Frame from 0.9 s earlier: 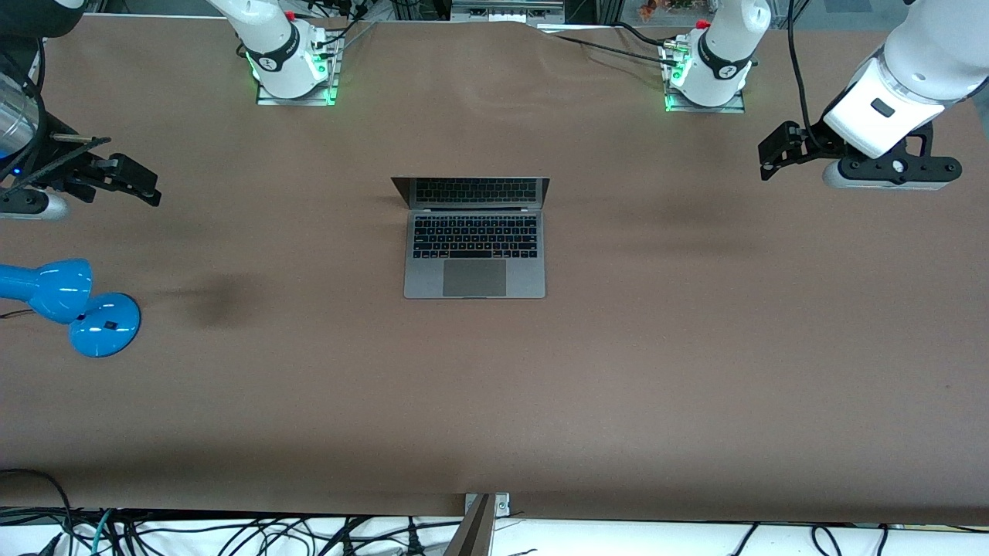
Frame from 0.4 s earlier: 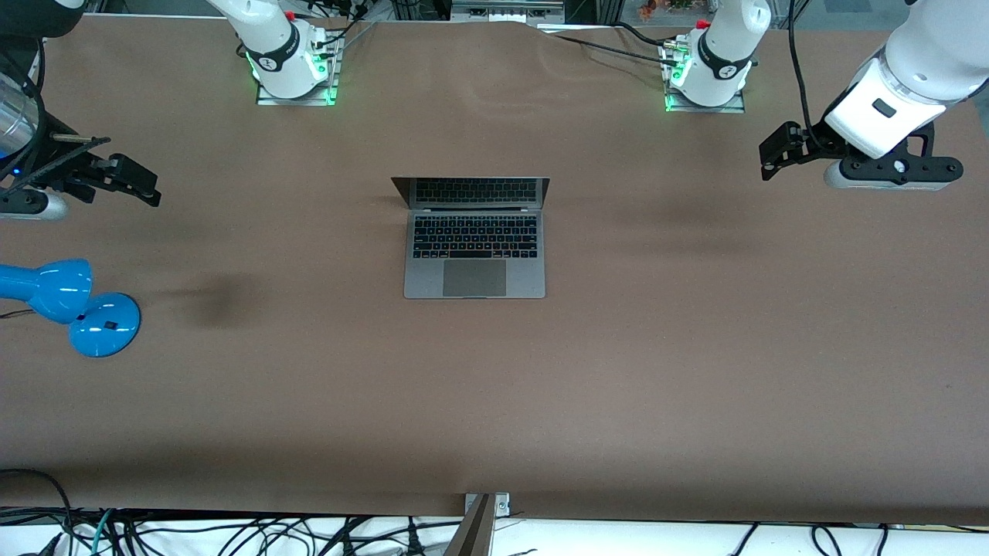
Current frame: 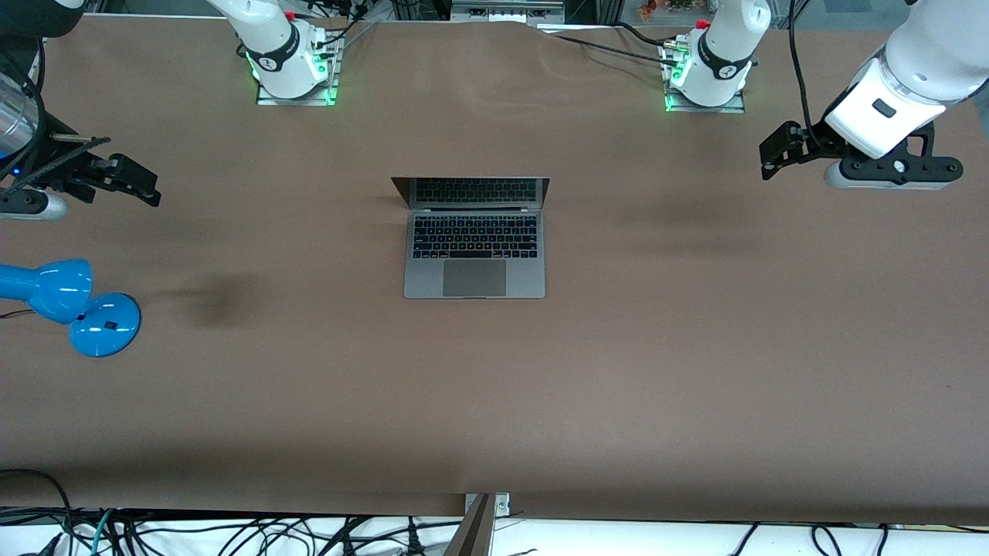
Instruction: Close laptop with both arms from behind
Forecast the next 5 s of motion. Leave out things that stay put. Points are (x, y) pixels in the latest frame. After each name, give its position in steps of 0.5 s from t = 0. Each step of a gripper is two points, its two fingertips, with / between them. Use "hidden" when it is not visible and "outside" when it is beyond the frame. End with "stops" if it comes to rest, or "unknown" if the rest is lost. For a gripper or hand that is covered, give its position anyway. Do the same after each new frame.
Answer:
robot's left gripper: (765, 174)/(828, 175) (757, 169)/(820, 171) (704, 153)/(766, 156) (645, 130)/(705, 130) (588, 106)/(642, 106) (541, 93)/(589, 91) (534, 99)/(552, 96) (533, 121)/(534, 121) (532, 151)/(532, 150) (529, 175)/(529, 175) (531, 203)/(531, 203)
robot's right gripper: (95, 198)/(156, 202) (95, 198)/(156, 202) (95, 198)/(156, 202) (95, 198)/(156, 201) (144, 197)/(202, 195) (255, 161)/(307, 152) (349, 136)/(361, 134) (392, 147)/(393, 147) (404, 170)/(404, 169) (407, 189)/(407, 189) (404, 210)/(405, 210)

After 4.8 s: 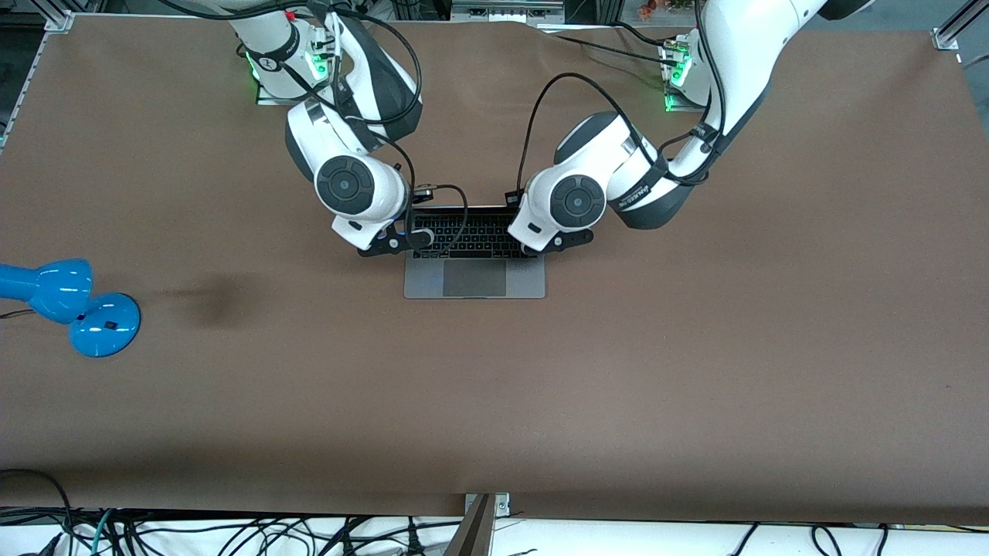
robot's left gripper: (530, 193)/(531, 192) (529, 215)/(529, 215) (531, 233)/(532, 233) (532, 248)/(532, 248) (532, 259)/(532, 259) (532, 267)/(533, 267) (532, 270)/(533, 270) (528, 278)/(546, 273) (528, 280)/(568, 269) (565, 250)/(613, 240) (632, 207)/(689, 204)
robot's right gripper: (405, 202)/(406, 202) (405, 223)/(406, 223) (410, 247)/(410, 247) (412, 260)/(412, 260) (413, 271)/(413, 271) (413, 279)/(413, 279) (415, 283)/(415, 283) (413, 289)/(423, 288) (369, 282)/(411, 279) (262, 277)/(312, 280) (147, 271)/(203, 274)

